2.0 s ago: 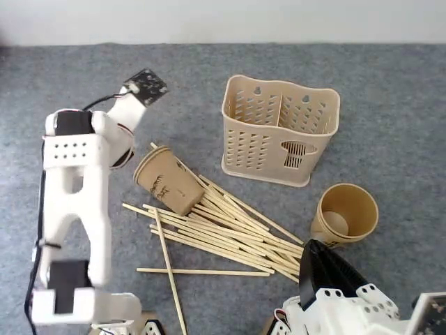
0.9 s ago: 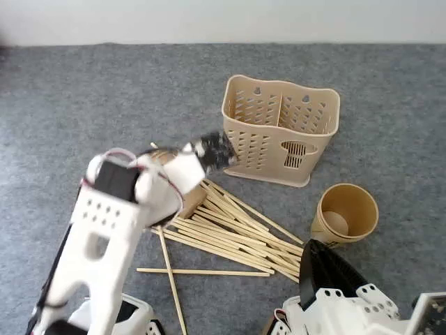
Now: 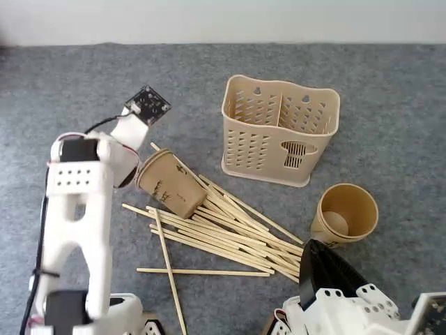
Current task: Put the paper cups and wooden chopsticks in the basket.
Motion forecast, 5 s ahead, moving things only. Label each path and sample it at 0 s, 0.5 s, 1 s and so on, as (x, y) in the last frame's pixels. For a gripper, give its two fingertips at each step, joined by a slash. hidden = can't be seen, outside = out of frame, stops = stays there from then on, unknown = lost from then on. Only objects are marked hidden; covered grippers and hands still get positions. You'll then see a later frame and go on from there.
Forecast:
brown paper cup: (171, 183) (171, 183) (179, 197) (191, 215) (197, 218) (202, 215) (206, 211) (208, 208) (208, 207) (206, 209) (200, 203)
left gripper: (122, 162)/(132, 173) (132, 156)/(142, 164) (154, 173)/(162, 183) (178, 195)/(186, 207) (189, 206)/(200, 219) (194, 204)/(206, 218) (199, 203)/(209, 215) (201, 202)/(214, 217) (197, 204)/(220, 227) (199, 215)/(229, 246) (194, 208)/(214, 228)

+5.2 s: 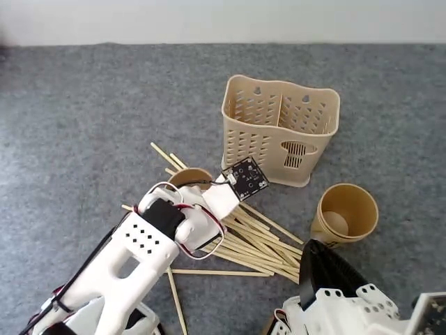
brown paper cup: (196, 199) (212, 186) (252, 163) (311, 183) (342, 199) (361, 195) (360, 194) (359, 192) (358, 191) (354, 196) (350, 202)
left gripper: (195, 209)/(208, 224) (213, 200)/(222, 211) (254, 181)/(263, 192) (307, 200)/(312, 211) (335, 215)/(339, 227) (355, 209)/(358, 221) (354, 208)/(358, 220) (352, 205)/(356, 217) (352, 203)/(355, 215) (349, 205)/(353, 222) (325, 184)/(335, 206)
right gripper: (309, 241)/(316, 240) (309, 241)/(316, 240) (327, 248)/(336, 246) (337, 247)/(348, 246) (339, 250)/(351, 248) (339, 250)/(351, 248) (339, 250)/(351, 248) (339, 250)/(351, 248) (339, 250)/(351, 248) (339, 250)/(351, 248) (335, 250)/(346, 248)

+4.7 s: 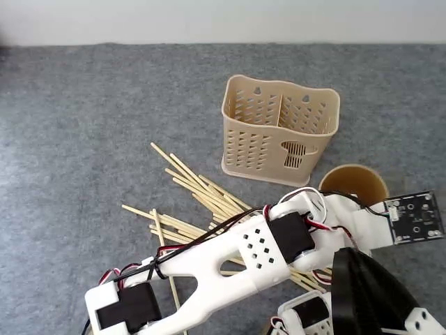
brown paper cup: (351, 200) (350, 204) (348, 208) (348, 210) (348, 210) (348, 210) (348, 210) (348, 210) (348, 210) (347, 210) (341, 211)
left gripper: (346, 206)/(351, 227) (310, 169)/(324, 191) (274, 132)/(297, 156) (169, 105)/(196, 119) (105, 143)/(127, 148) (99, 183)/(116, 186) (96, 207)/(110, 209) (98, 217)/(109, 219) (103, 221)/(114, 223) stops
right gripper: (339, 250)/(351, 248) (332, 250)/(343, 248) (325, 250)/(335, 248) (310, 248)/(318, 246) (290, 239)/(298, 237) (293, 225)/(306, 225) (294, 219)/(312, 218) (301, 214)/(321, 211) (314, 210)/(335, 205) (315, 210)/(329, 207) (317, 211)/(328, 208)

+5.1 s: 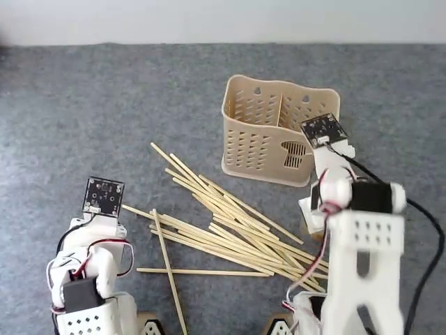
brown paper cup: (339, 211) (355, 196) (384, 151) (374, 119) (337, 96) (311, 108) (308, 111) stops
stack of brown paper cups: (334, 215) (349, 196) (377, 148) (367, 117) (332, 99) (309, 117) (307, 120) stops
left gripper: (106, 223)/(116, 225) (107, 223)/(118, 225) (107, 223)/(118, 225) (108, 224)/(118, 226) (108, 224)/(118, 226) (108, 224)/(118, 226) (108, 224)/(118, 226) (93, 226)/(104, 228) (79, 229)/(90, 229) (86, 229)/(97, 230) (91, 229)/(102, 230)
right gripper: (317, 211)/(328, 208) (322, 202)/(334, 198) (340, 163)/(354, 158) (330, 132)/(344, 127) (300, 107)/(314, 103) (283, 115)/(296, 110) (286, 121)/(302, 115) (258, 167)/(274, 158) (231, 213)/(246, 200) (210, 217)/(228, 200) (205, 216)/(224, 197)

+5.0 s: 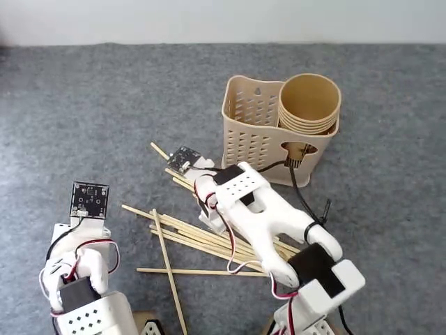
wooden chopstick: (197, 184) (191, 189) (195, 188) (210, 176) (198, 189) (206, 194) (207, 194) (205, 189) (204, 176) (205, 143) (214, 112)
wooden chopstick: (214, 196) (209, 197) (202, 180) (196, 149) (205, 170) (214, 179) (213, 183) (210, 182) (209, 171) (215, 139) (227, 111)
wooden chopstick: (217, 200) (211, 201) (210, 194) (215, 180) (209, 189) (221, 180) (225, 174) stops
wooden chopstick: (226, 209) (220, 208) (210, 219) (177, 245) (163, 250) stops
right gripper: (205, 216)/(224, 197) (209, 208)/(219, 197) (210, 195)/(218, 187) (210, 179)/(218, 171) (207, 191)/(214, 184) (207, 202)/(220, 188) (199, 203)/(214, 187) (194, 195)/(207, 182) (194, 175)/(202, 168) (194, 126)/(204, 119) (204, 70)/(217, 63)

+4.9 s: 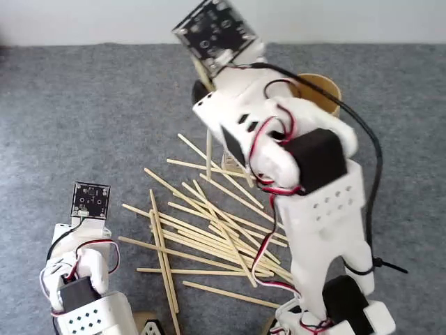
wooden chopstick: (210, 122) (231, 70) (256, 31) (264, 43) (252, 67) (240, 90) (236, 101) (238, 114) stops
wooden chopstick: (223, 121) (245, 70) (270, 40) (273, 52) (271, 72) (269, 93) (245, 102) (244, 113) stops
left gripper: (92, 229)/(103, 230) (92, 229)/(103, 230) (92, 229)/(103, 230) (92, 229)/(103, 230) (92, 229)/(103, 230) (92, 229)/(103, 230) (90, 227)/(101, 228) (106, 222)/(117, 227) (123, 219)/(136, 226) (134, 215)/(150, 220) (144, 211)/(164, 214)
right gripper: (198, 83)/(210, 75) (228, 19)/(244, 14) (262, 0)/(282, 0) (265, 0)/(283, 0) (262, 29)/(284, 25) (258, 57)/(285, 51) (271, 99)/(299, 91) (279, 172)/(305, 165) (285, 208)/(308, 203) (290, 212)/(311, 209) (294, 217)/(314, 216)

